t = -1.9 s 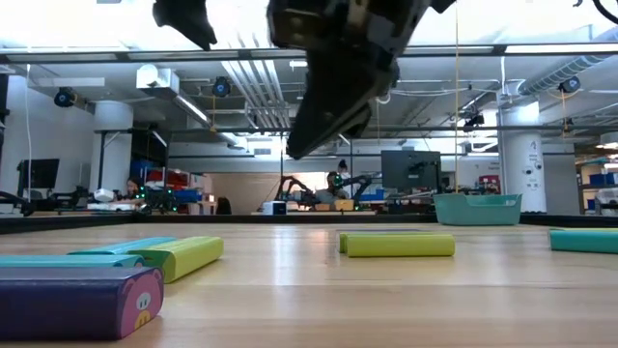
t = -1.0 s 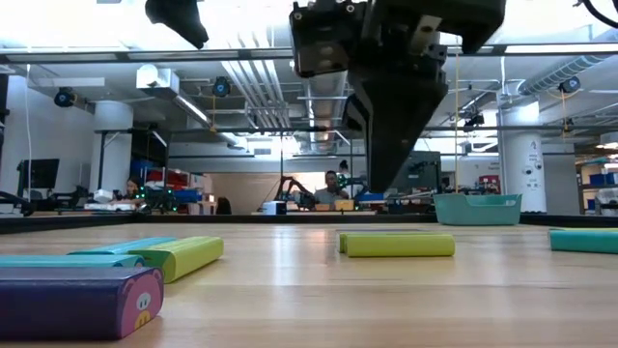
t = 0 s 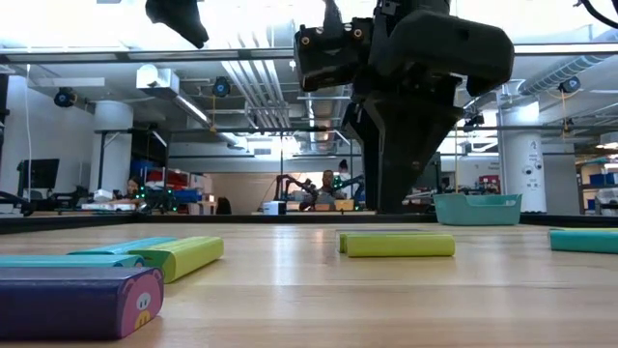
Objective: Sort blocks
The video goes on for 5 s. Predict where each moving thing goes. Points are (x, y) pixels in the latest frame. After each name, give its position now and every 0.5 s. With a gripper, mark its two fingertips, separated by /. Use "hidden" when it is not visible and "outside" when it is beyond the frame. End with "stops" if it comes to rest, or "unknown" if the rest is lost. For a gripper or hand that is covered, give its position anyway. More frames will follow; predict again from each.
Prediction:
lime green block: (401, 246) (401, 246) (404, 246) (402, 239) (431, 203) (523, 62) hidden hidden hidden hidden hidden
left gripper: (200, 48)/(207, 40) (200, 48)/(207, 40) (200, 48)/(207, 40) (200, 48)/(207, 40) (201, 47)/(208, 39) (204, 46)/(211, 38) (214, 41)/(222, 32) (214, 41)/(224, 31) (214, 41)/(224, 31) (214, 41)/(224, 31) (208, 42)/(218, 30)
right gripper: (388, 214)/(373, 210) (413, 238)/(395, 233) (414, 240)/(397, 235) (421, 259)/(403, 248) (450, 218)/(431, 208) (552, 70)/(521, 66) outside outside outside outside outside

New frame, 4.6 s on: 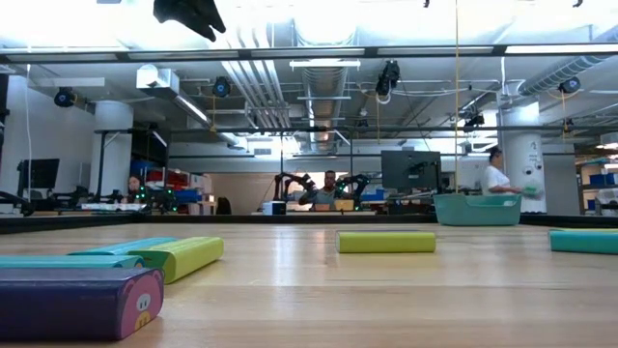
teal block: (123, 251) (123, 251) (123, 251) (123, 251) (123, 251) (123, 251) (123, 251) (123, 251) (123, 251) (115, 251) (104, 251)
left gripper: (214, 41)/(224, 31) (207, 42)/(216, 30) (199, 43)/(208, 29) (183, 40)/(199, 20) (163, 36)/(190, 9) (141, 104)/(172, 85) (88, 170)/(139, 155) (106, 202)/(124, 196) (114, 219)/(130, 215) (112, 228)/(129, 223) (103, 229)/(124, 223)
right gripper: outside outside (439, 136)/(435, 133) (419, 135)/(414, 132) (394, 133)/(389, 130) stops

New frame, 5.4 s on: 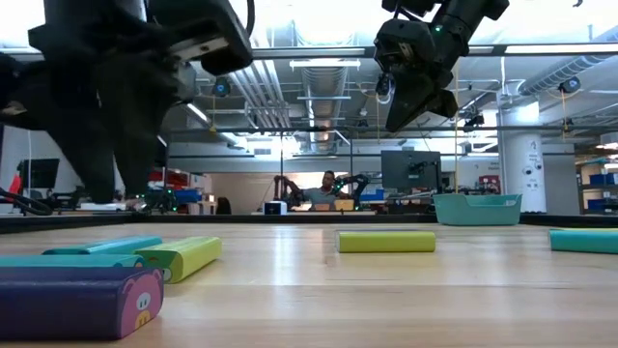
teal block: (104, 251) (104, 251) (94, 251) (68, 166) hidden hidden hidden hidden hidden hidden hidden
left gripper: (103, 203)/(137, 196) (81, 246)/(150, 241) (91, 252)/(136, 251) (68, 167)/(105, 172) outside outside outside outside outside (119, 70)/(134, 54) (152, 88)/(164, 72)
right gripper: (392, 132)/(386, 129) (392, 132)/(386, 129) (392, 132)/(386, 129) (390, 132)/(385, 128) (388, 131)/(382, 128) (377, 125)/(372, 121) (372, 124)/(368, 119) (372, 124)/(367, 119) (371, 120)/(366, 115) (369, 96)/(364, 91) (375, 61)/(370, 55)

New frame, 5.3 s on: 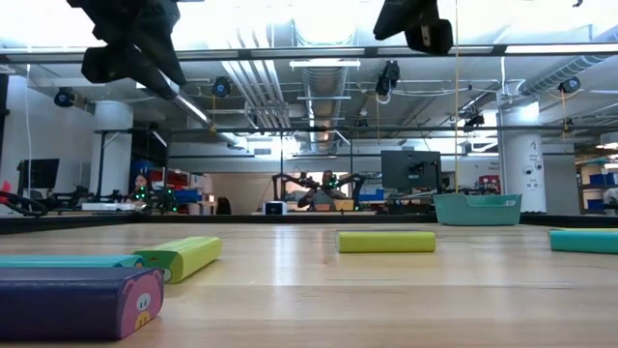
purple block: (377, 238) (377, 238) (377, 238) (377, 238) (370, 237) (370, 237) (370, 237) (381, 211) (395, 178) (409, 146) (440, 170)
right gripper: (379, 40)/(374, 34) (378, 114)/(372, 109) (377, 189)/(371, 185) (369, 230)/(365, 227) (355, 209)/(351, 205) (370, 224)/(362, 220) (385, 239)/(373, 236) (397, 215)/(384, 212) (409, 181)/(394, 179) (420, 148)/(405, 146) (448, 169)/(432, 169)

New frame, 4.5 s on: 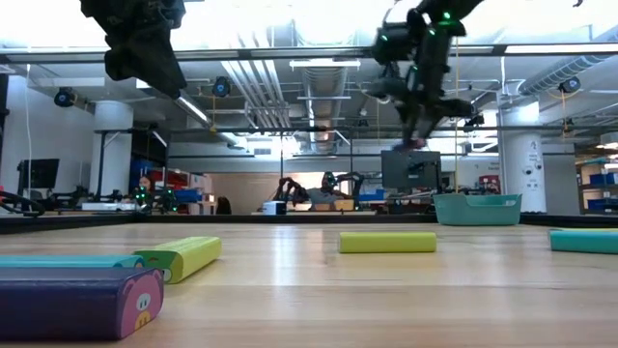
purple block: (409, 146) (440, 170) (465, 197) hidden hidden hidden hidden hidden hidden hidden hidden
lime green block with animal face: (179, 259) (179, 259) (179, 259) (179, 259) (179, 259) (179, 259) (179, 259) (179, 259) (179, 259) (179, 259) (196, 222)
left gripper: (177, 99)/(184, 87) (179, 102)/(188, 91) (181, 104)/(190, 94) (181, 104)/(191, 93) (178, 101)/(188, 88) (176, 88)/(192, 67) (171, 90)/(202, 65) (151, 131)/(197, 110) (138, 182)/(202, 168) (139, 247)/(220, 244) (170, 222)/(232, 227)
right gripper: (420, 148)/(405, 146) (448, 169)/(432, 169) (471, 187)/(453, 187) (433, 156)/(423, 155) (408, 127)/(403, 124) (415, 113)/(410, 109) (428, 112)/(424, 109) (430, 106)/(425, 102) (431, 102)/(426, 98) stops

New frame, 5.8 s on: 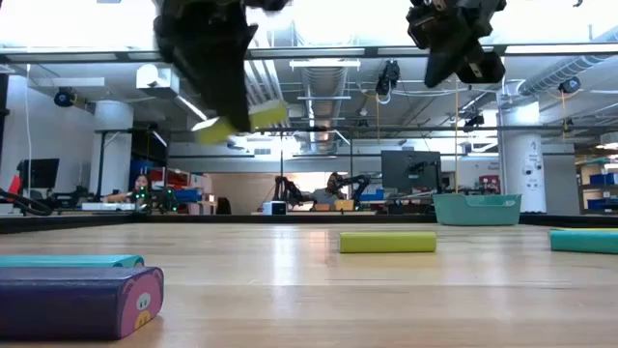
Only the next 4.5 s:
lime green block with animal face: (241, 122) (287, 71) (308, 53) (312, 51) (351, 54) (401, 61) hidden hidden hidden hidden
left gripper: (230, 124)/(244, 131) (280, 73)/(290, 78) (302, 54)/(310, 58) (307, 54)/(315, 58) (304, 56)/(313, 56) (288, 61)/(297, 57) (249, 48)/(256, 48) (224, 20)/(230, 16) (212, 19)/(218, 15) (199, 18)/(205, 15)
right gripper: (430, 88)/(425, 82) (378, 58)/(370, 41) (343, 53)/(330, 24) (326, 56)/(310, 27) (357, 54)/(346, 38) (404, 56)/(394, 49) outside outside outside outside

